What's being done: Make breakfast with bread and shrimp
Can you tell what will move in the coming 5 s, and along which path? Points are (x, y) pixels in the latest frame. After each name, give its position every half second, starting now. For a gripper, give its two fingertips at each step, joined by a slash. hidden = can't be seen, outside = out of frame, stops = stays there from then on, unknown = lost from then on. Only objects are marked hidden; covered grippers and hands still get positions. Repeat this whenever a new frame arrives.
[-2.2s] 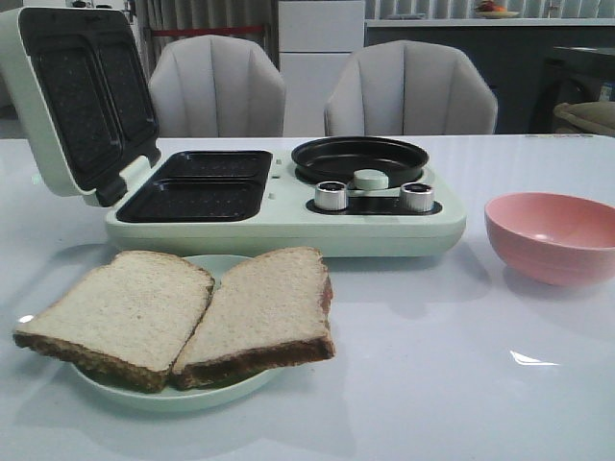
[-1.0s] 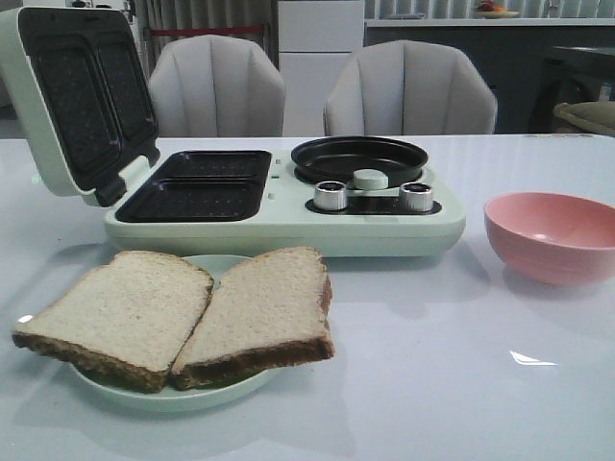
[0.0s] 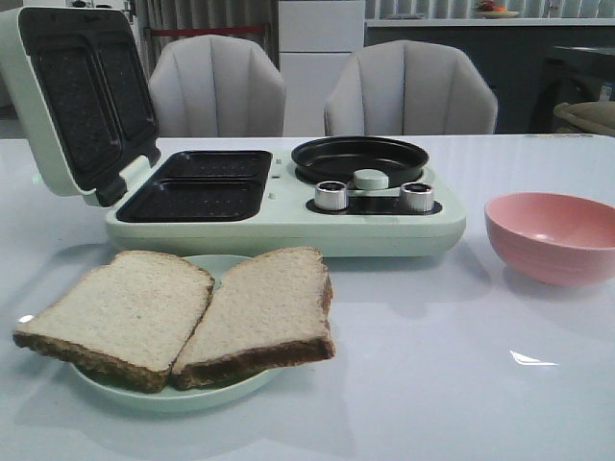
pale bread slice: (120, 317) (120, 317) (120, 317) (120, 317) (120, 317) (120, 317) (120, 317) (120, 318) (122, 315) (128, 295) (138, 253)
dark-crusted bread slice: (261, 316) (261, 316) (261, 316) (261, 316) (261, 316) (261, 316) (261, 316) (261, 316) (265, 316) (276, 314) (275, 314)
robot's left gripper: outside outside outside outside (12, 295)/outside (28, 313)/outside (56, 306)/(16, 384) (72, 317)/(35, 382) (62, 340)/(49, 364) (58, 294)/(48, 315) (56, 227)/(49, 248)

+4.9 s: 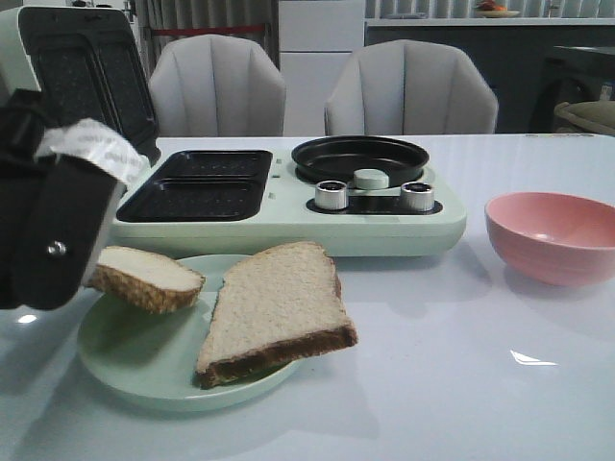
pale bread slice: (130, 277) (163, 185) (197, 94) (217, 58) (225, 111) (227, 140) (226, 151) (226, 158) (234, 161) (232, 167) (232, 167)
robot's left gripper: (56, 265)/(48, 286) (85, 91)/(84, 112) outside/(142, 6) (171, 29)/(173, 43) (196, 94)/(197, 106) (197, 130)/(198, 141) (190, 139)/(192, 155) (181, 128)/(190, 173) (187, 110)/(204, 156) (182, 51)/(211, 99) outside

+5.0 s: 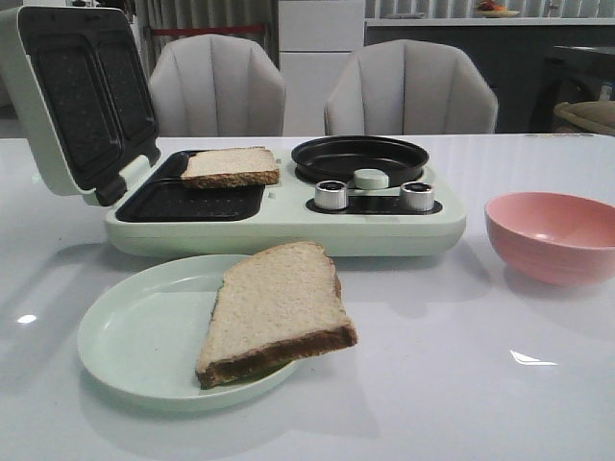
robot's right gripper: outside outside outside outside outside outside outside outside outside (422, 179)/(477, 212) (326, 245)/(371, 269)

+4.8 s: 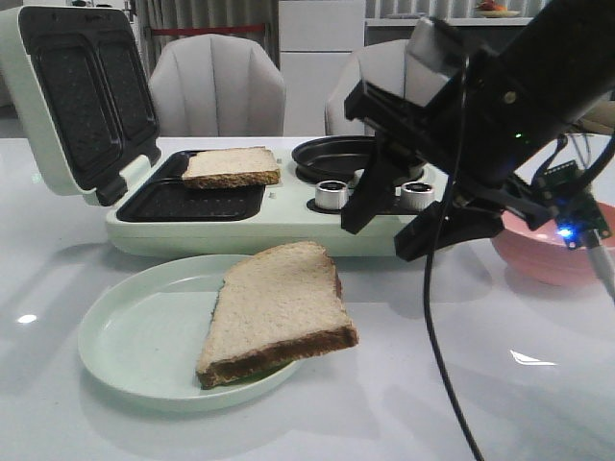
dark-crusted bread slice: (275, 314) (274, 314) (259, 319) (231, 218) (203, 135) (178, 171) (179, 177) (180, 183) stops
robot's right gripper: (351, 217)/(399, 244) (290, 256)/(334, 278) (291, 260)/(311, 270) (262, 158)/(281, 171) (238, 84)/(254, 97) (207, 116)/(234, 136) (223, 85)/(262, 114) (302, 30)/(339, 59) outside outside outside

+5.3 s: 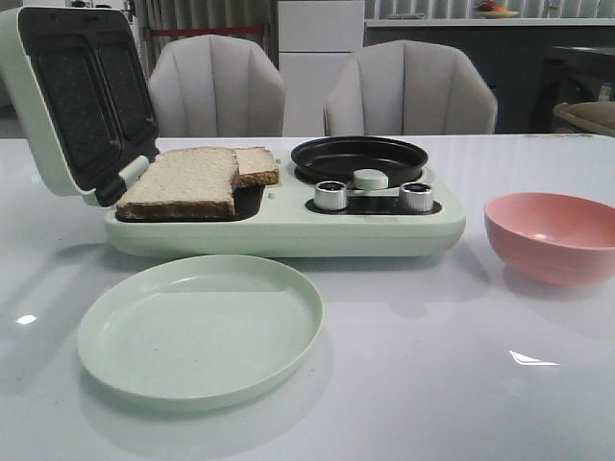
pale bread slice: (232, 167) (232, 167) (232, 167) (232, 167) (232, 167) (232, 167) (232, 167) (232, 167) (235, 167) (242, 169) (244, 171)
mint green sandwich maker lid: (81, 104) (81, 104) (81, 104) (81, 104) (81, 104) (81, 104) (81, 104) (88, 102) (134, 118) (189, 148) (192, 155)
robot's left gripper: outside outside outside outside outside outside outside outside/(14, 8) (117, 42)/(129, 12) (219, 77)/(240, 55) (208, 43)/(231, 27)

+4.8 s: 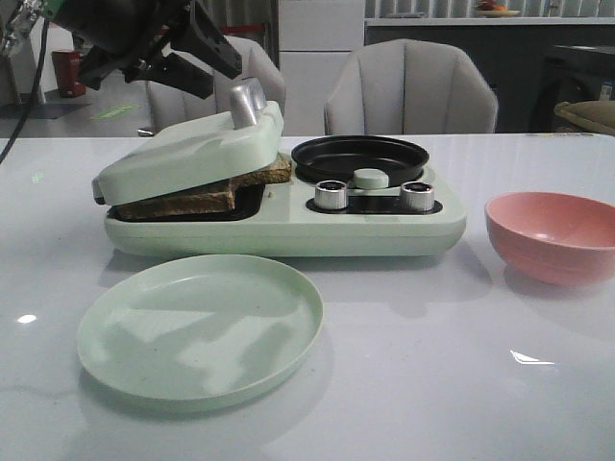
robot's left gripper: (221, 86)/(242, 66) outside outside stops

